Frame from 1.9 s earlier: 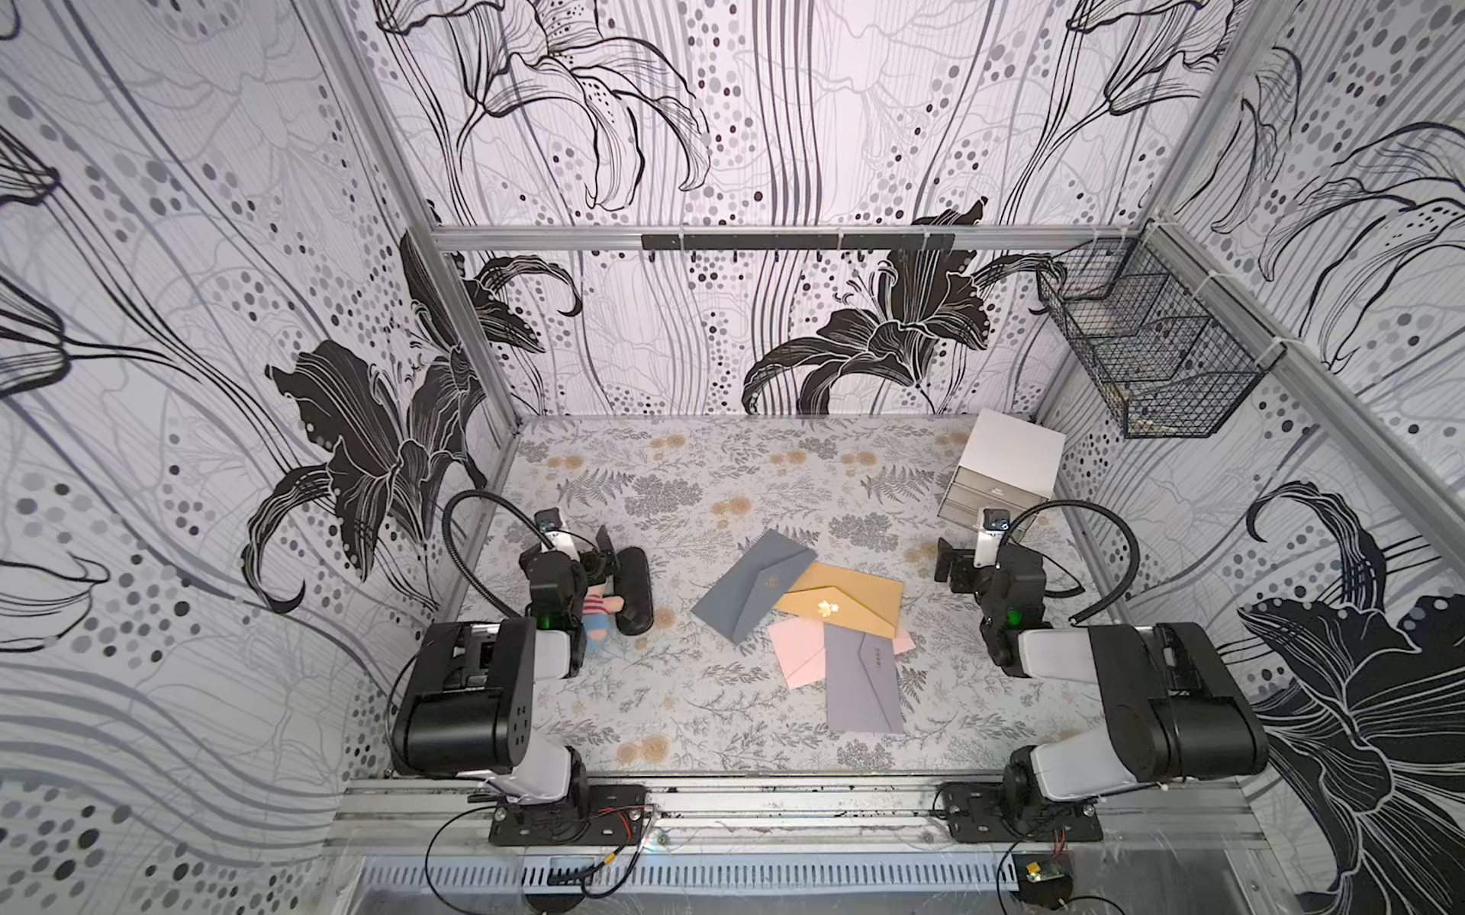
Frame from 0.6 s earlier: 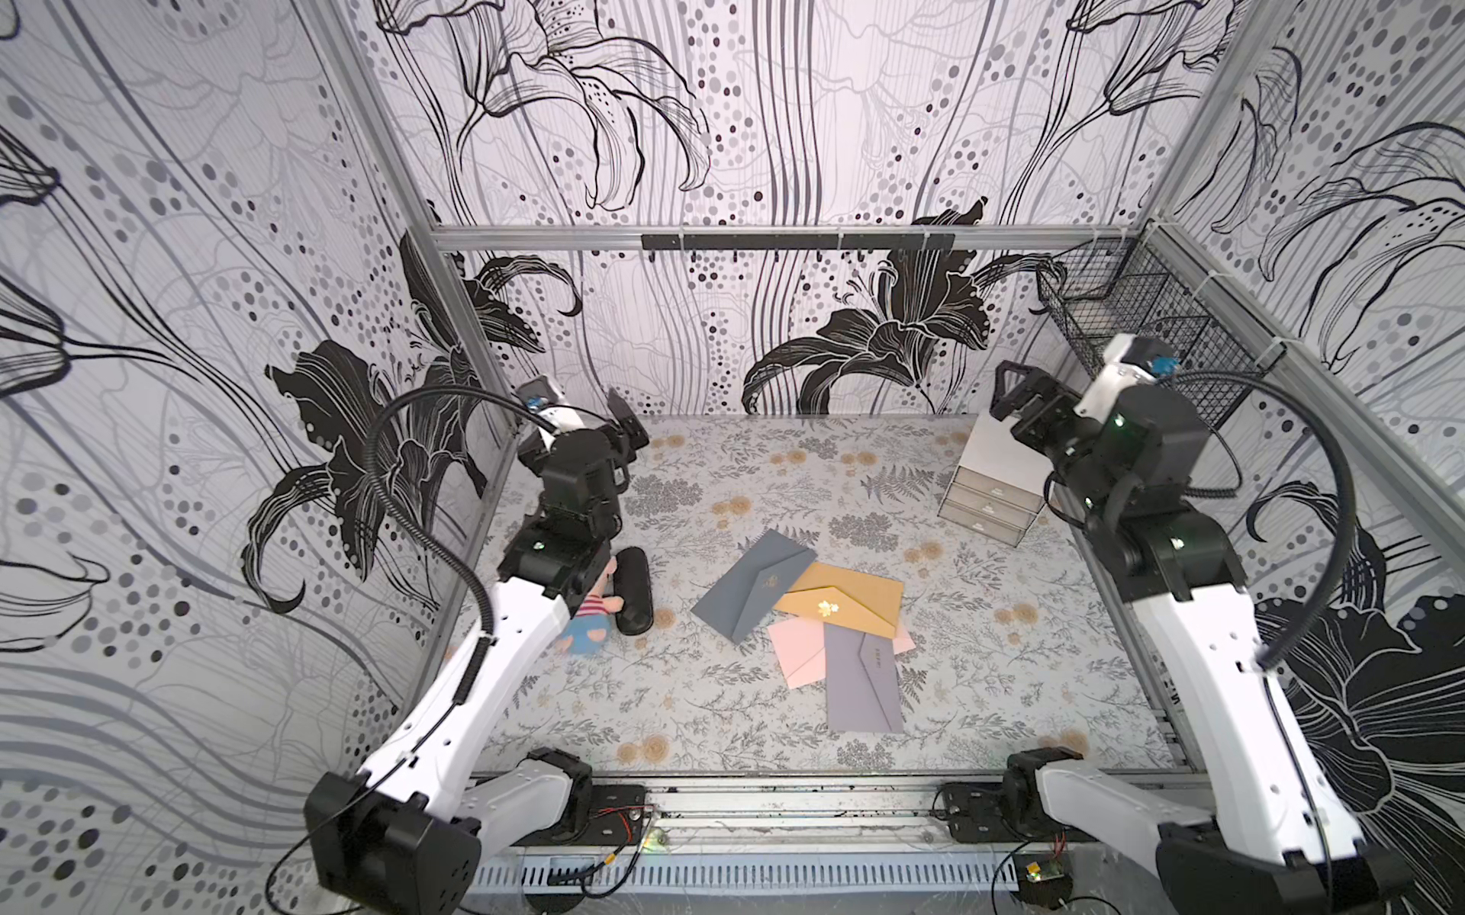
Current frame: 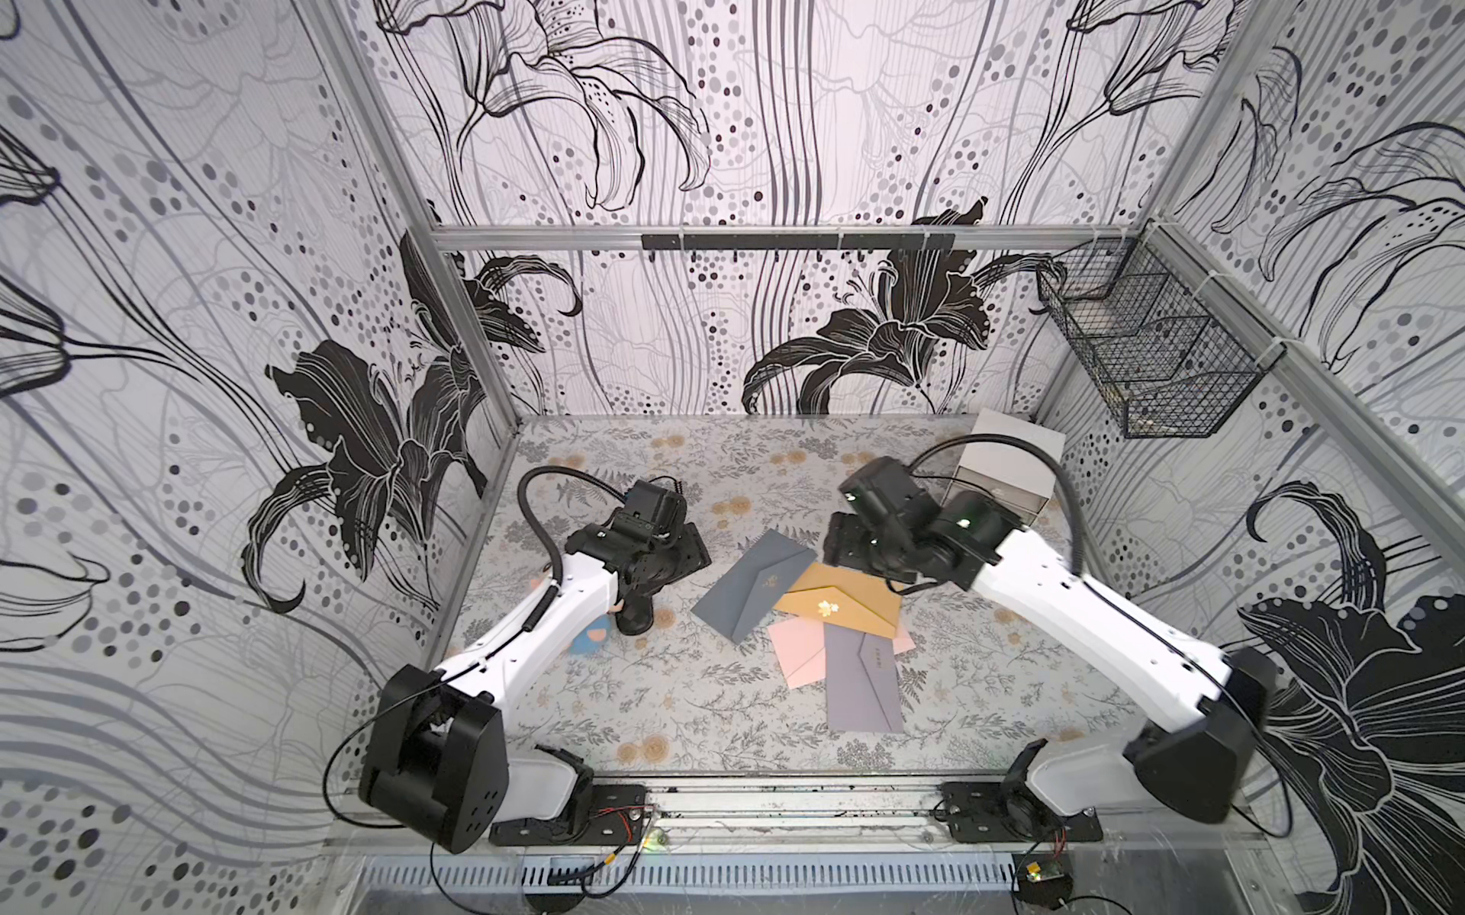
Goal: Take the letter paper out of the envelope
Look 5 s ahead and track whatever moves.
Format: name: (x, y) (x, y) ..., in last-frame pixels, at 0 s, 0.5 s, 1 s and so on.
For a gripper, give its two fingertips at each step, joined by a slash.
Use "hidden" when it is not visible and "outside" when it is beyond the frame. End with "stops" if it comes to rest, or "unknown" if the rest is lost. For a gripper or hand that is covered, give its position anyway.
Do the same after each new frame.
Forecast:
dark grey envelope: (753, 586) (753, 586) (753, 586) (753, 588) (748, 586) (781, 501) (822, 467) (835, 455) (829, 448) (823, 435) (819, 426)
robot's left gripper: (674, 575)/(709, 556) (668, 619)/(702, 597) (665, 632)/(698, 609) (667, 632)/(700, 609) (671, 631)/(701, 608) (689, 534)/(720, 500) (745, 463)/(759, 434) (791, 463)/(800, 440) (805, 450)/(811, 432) (813, 427)/(813, 424) (811, 411)/(811, 410)
robot's right gripper: (826, 546)/(875, 557) (739, 579)/(784, 589) (748, 588)/(784, 600) (760, 597)/(787, 607) (779, 598)/(779, 598) (795, 493)/(796, 493) (853, 444)/(854, 444) (857, 454)/(857, 454) (852, 446)/(852, 446) (853, 435)/(853, 436) (852, 438)/(855, 449)

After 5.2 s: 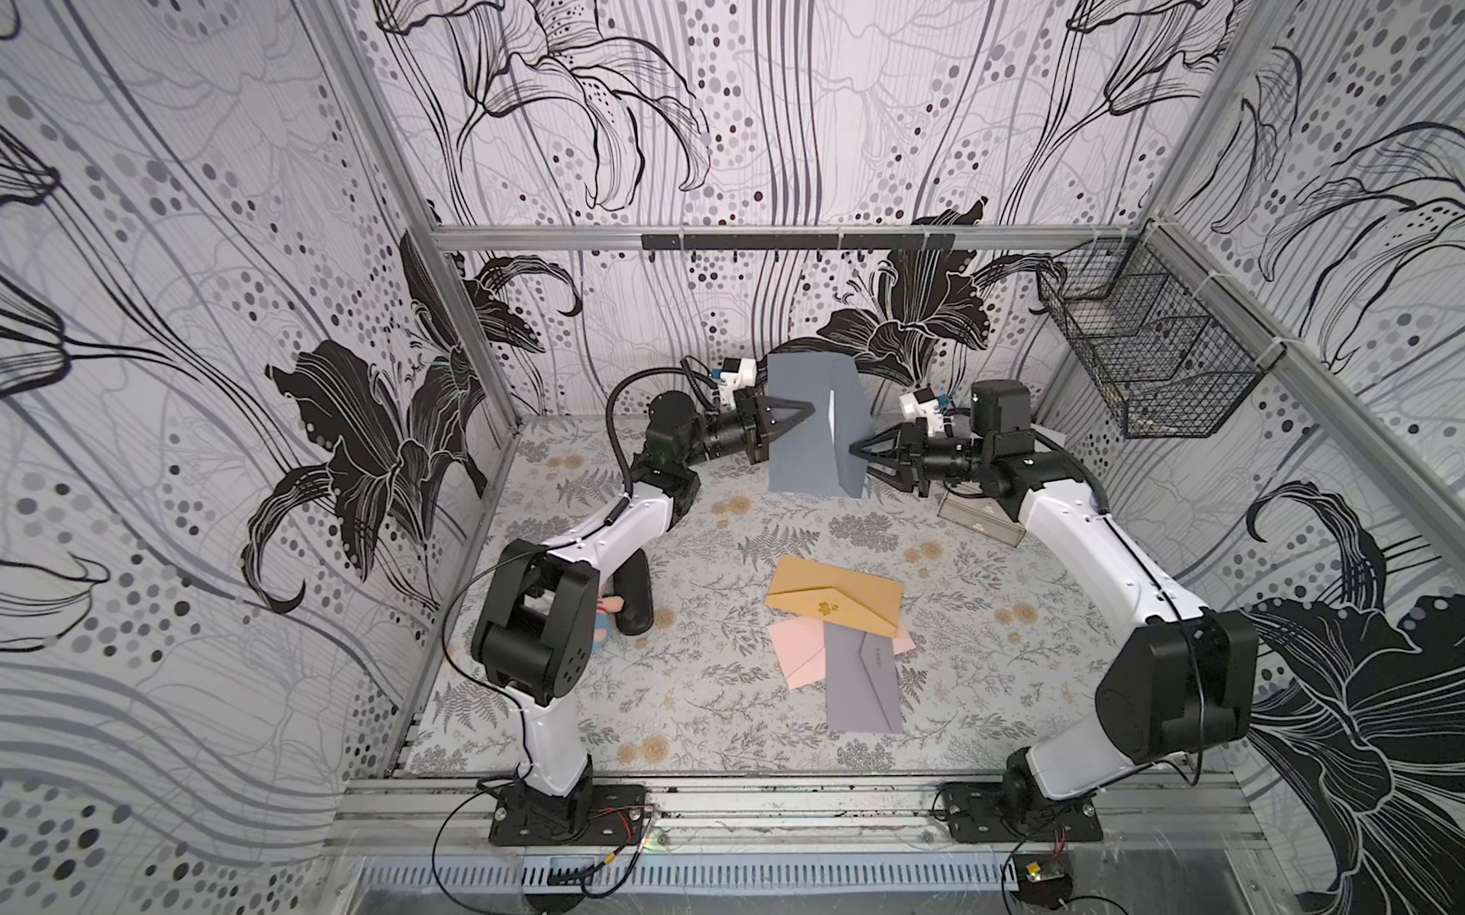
dark grey envelope: (817, 423) (820, 423) (825, 416) (830, 408) (835, 400) (828, 408) (821, 415) (821, 418) stops
robot's left gripper: (812, 408)/(812, 408) (811, 409)/(811, 408) (812, 416)/(812, 415) (785, 432)/(795, 417) (830, 426)/(838, 419) (815, 407)/(818, 403) (808, 367)/(810, 364) (813, 368)/(814, 367) (810, 376)/(811, 375) (792, 398)/(803, 389) (793, 415)/(806, 404)
robot's right gripper: (852, 449)/(856, 461) (832, 459)/(836, 471) (830, 465)/(830, 466) (875, 479)/(875, 479) (849, 445)/(849, 445) (835, 451)/(835, 451) (832, 463)/(833, 462) (830, 470)/(830, 469) (832, 471)/(833, 471) stops

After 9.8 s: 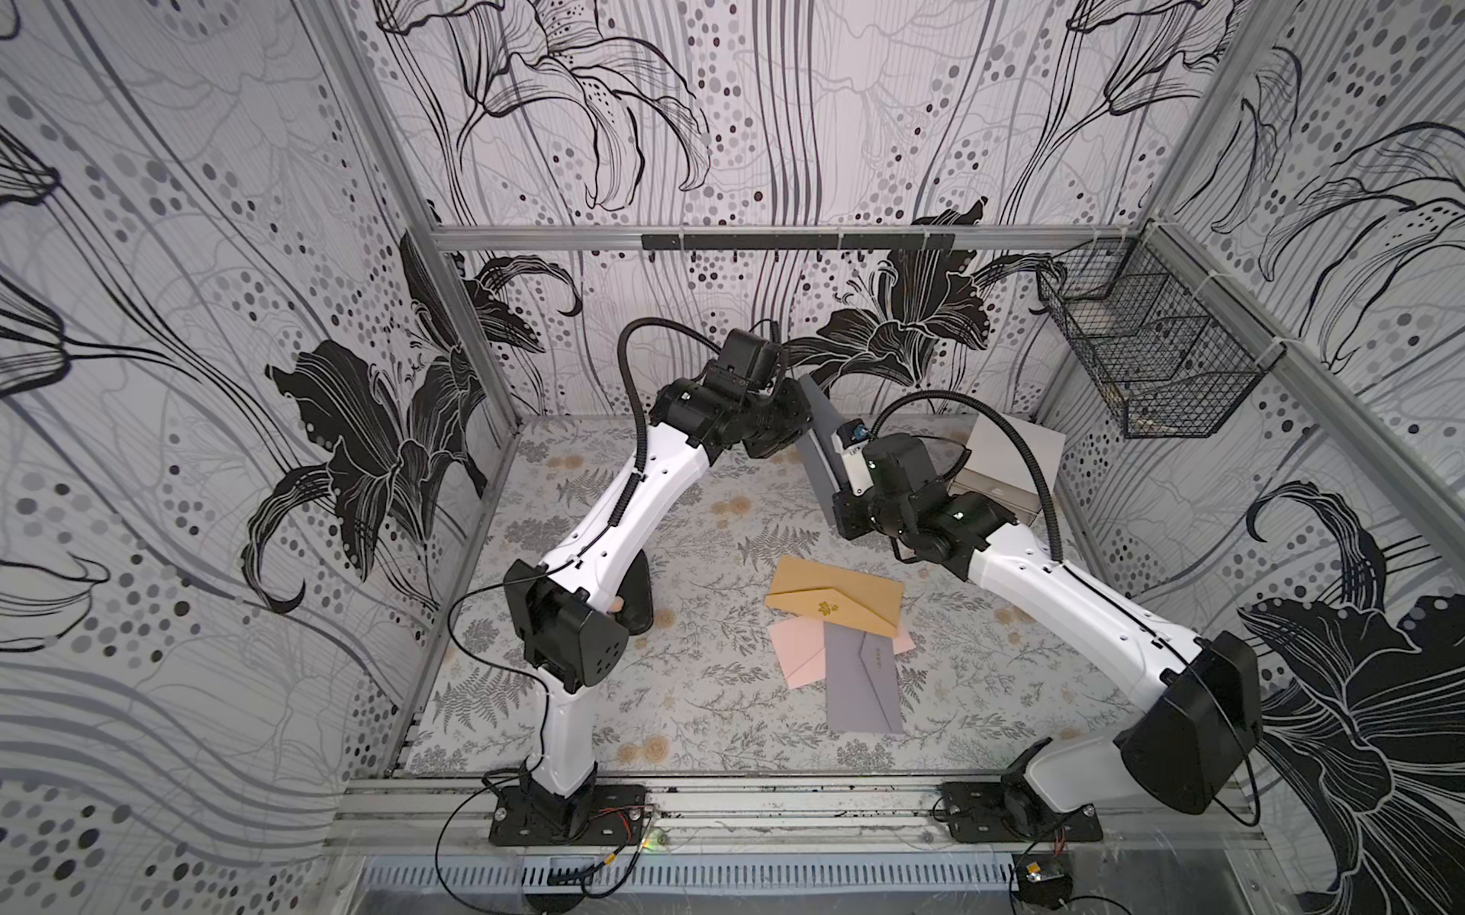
dark grey envelope: (822, 448) (852, 464) (959, 567) (1021, 642) (1024, 646) (1025, 631) stops
white letter paper with blue border: (820, 437) (822, 375) (829, 435) (833, 467) (829, 467) (823, 468) (817, 472) (816, 477) (825, 484) stops
robot's left gripper: (805, 424)/(806, 423) (781, 354)/(782, 353) (777, 432)/(778, 431) (801, 447)/(802, 446) (799, 452)/(800, 451) (781, 440)/(781, 439) (778, 447)/(779, 446) (785, 454)/(786, 453) (797, 462)/(797, 461) stops
robot's right gripper: (838, 495)/(838, 494) (860, 501)/(860, 501) (955, 585)/(955, 585) (984, 662)/(984, 662) (985, 670)/(986, 708) (946, 593)/(963, 640) (889, 509)/(917, 540) (865, 487)/(881, 515) (853, 478)/(860, 501) stops

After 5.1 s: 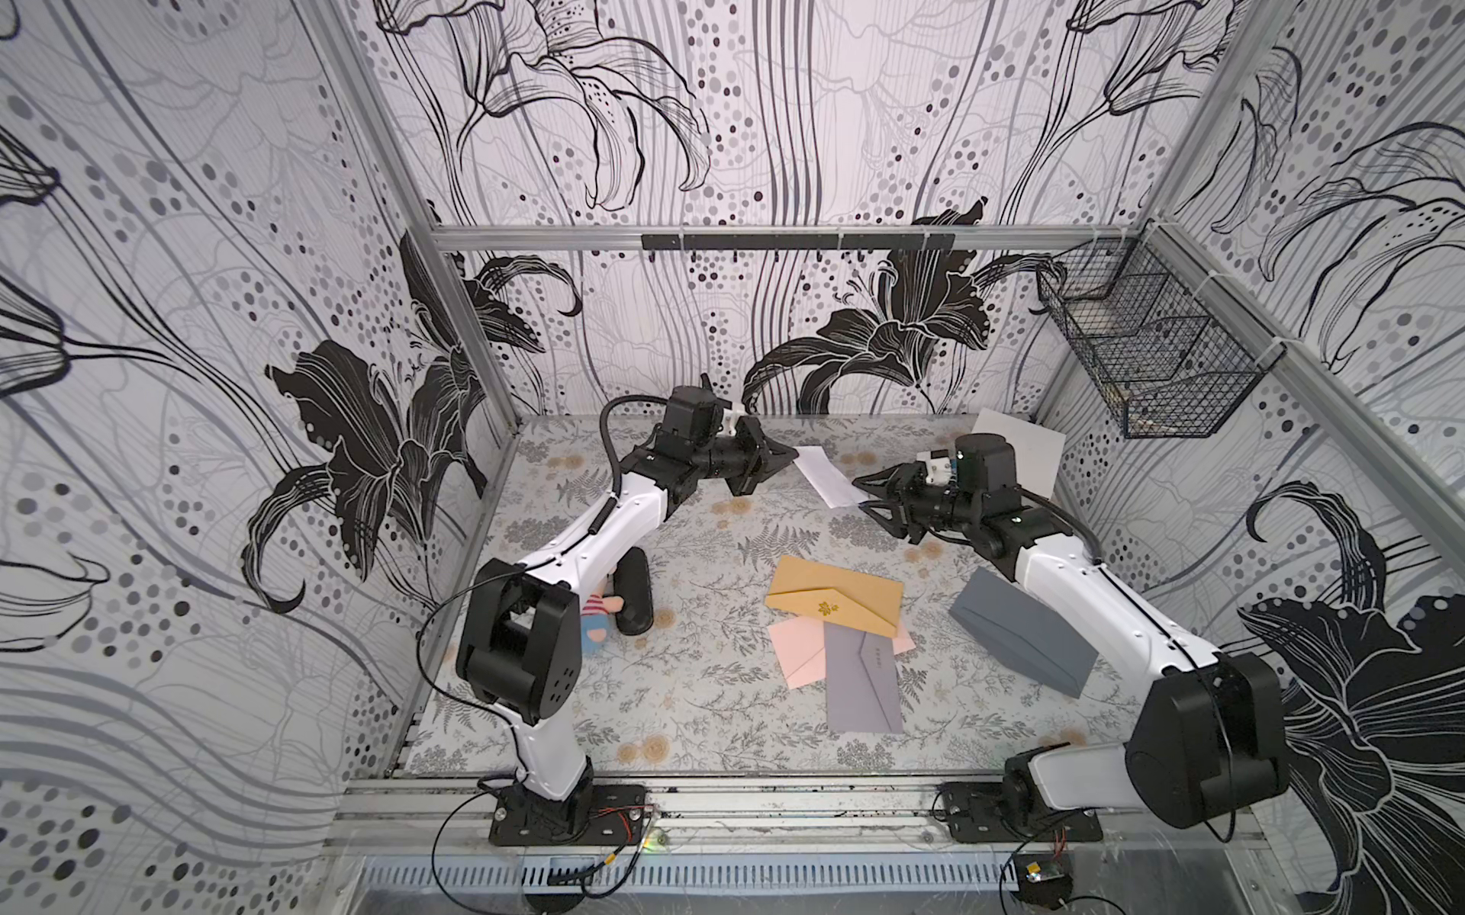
white letter paper with blue border: (829, 478) (833, 476) (829, 480) (833, 480) (838, 480) (847, 476) (855, 479) (855, 455) (839, 456) (835, 462) (831, 468)
robot's left gripper: (798, 457)/(798, 456) (800, 459)/(800, 458) (800, 458)/(800, 457) (802, 458)/(802, 457) (807, 459)/(808, 458) (819, 460)/(819, 459) (828, 464)/(829, 463) (764, 448)/(779, 424) (803, 440)/(810, 428) (812, 449)/(816, 441) (812, 456)/(813, 454)
robot's right gripper: (855, 482)/(861, 504) (856, 477)/(861, 498) (870, 487)/(878, 511) (864, 480)/(869, 504) (862, 479)/(865, 501) (855, 471)/(857, 492) (850, 484)/(851, 487) (853, 440)/(853, 440) (840, 449)/(840, 449) stops

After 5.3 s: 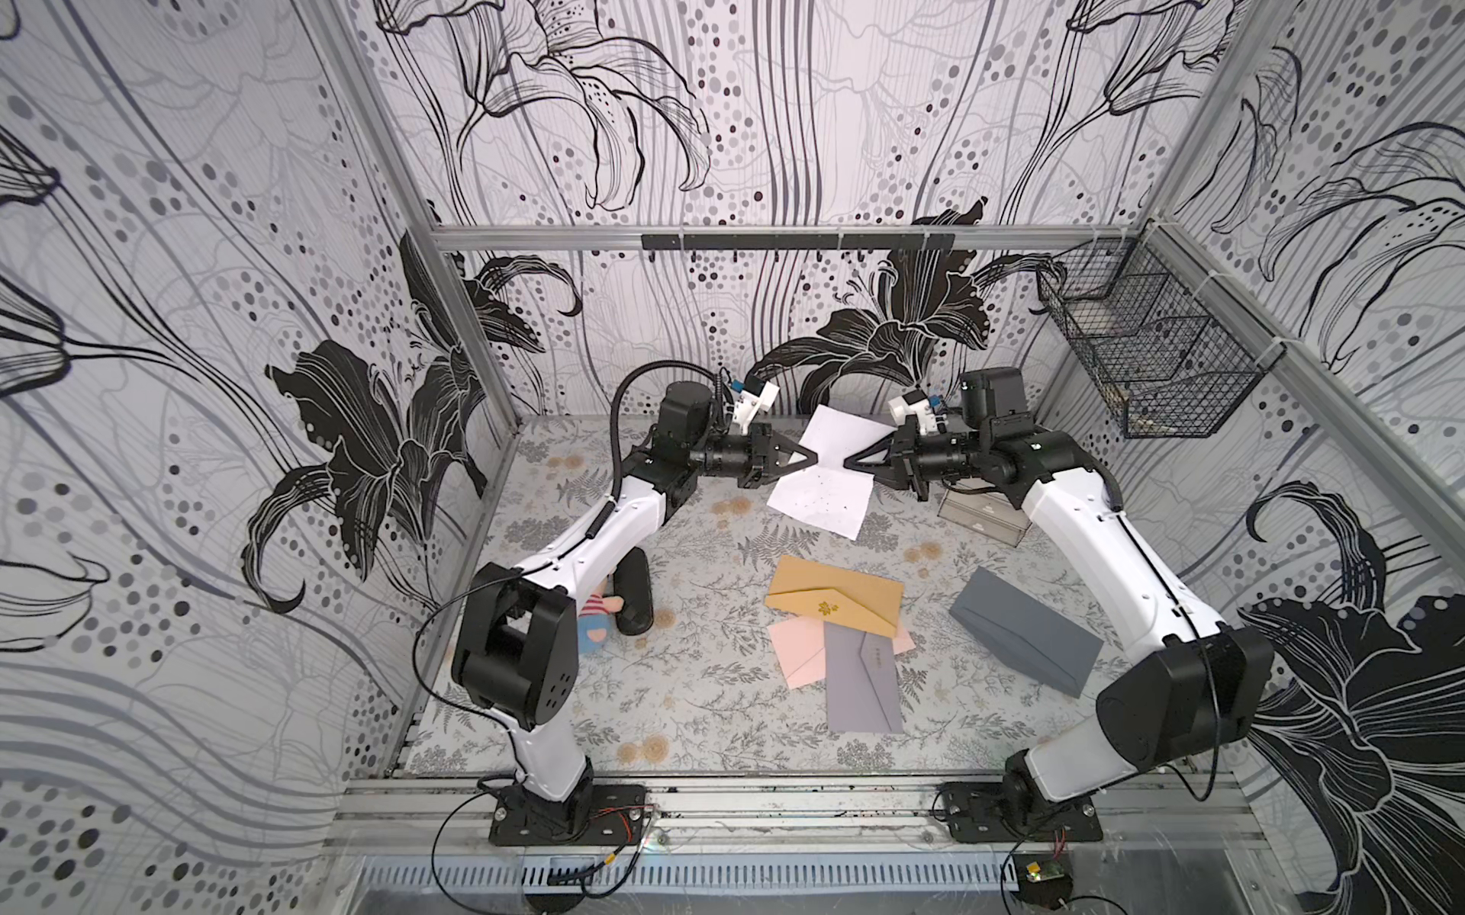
white letter paper with blue border: (829, 471) (832, 486) (770, 504) (727, 598) (699, 647) (679, 674) (669, 687) stops
robot's left gripper: (818, 461)/(818, 460) (823, 479)/(824, 478) (763, 489)/(765, 489) (716, 574)/(717, 574) (708, 629)/(709, 630) (704, 662)/(704, 662) (685, 677)/(692, 684) (671, 673)/(702, 693) (683, 680)/(731, 697) (713, 618)/(767, 612) (730, 580)/(767, 549)
robot's right gripper: (846, 463)/(846, 464) (850, 485)/(850, 485) (870, 481)/(892, 498) (886, 508)/(911, 523) (885, 509)/(909, 524) (880, 509)/(903, 524) (877, 515)/(900, 530) (876, 515)/(899, 530) (879, 535)/(903, 550) (874, 545)/(896, 553) (829, 590)/(849, 578)

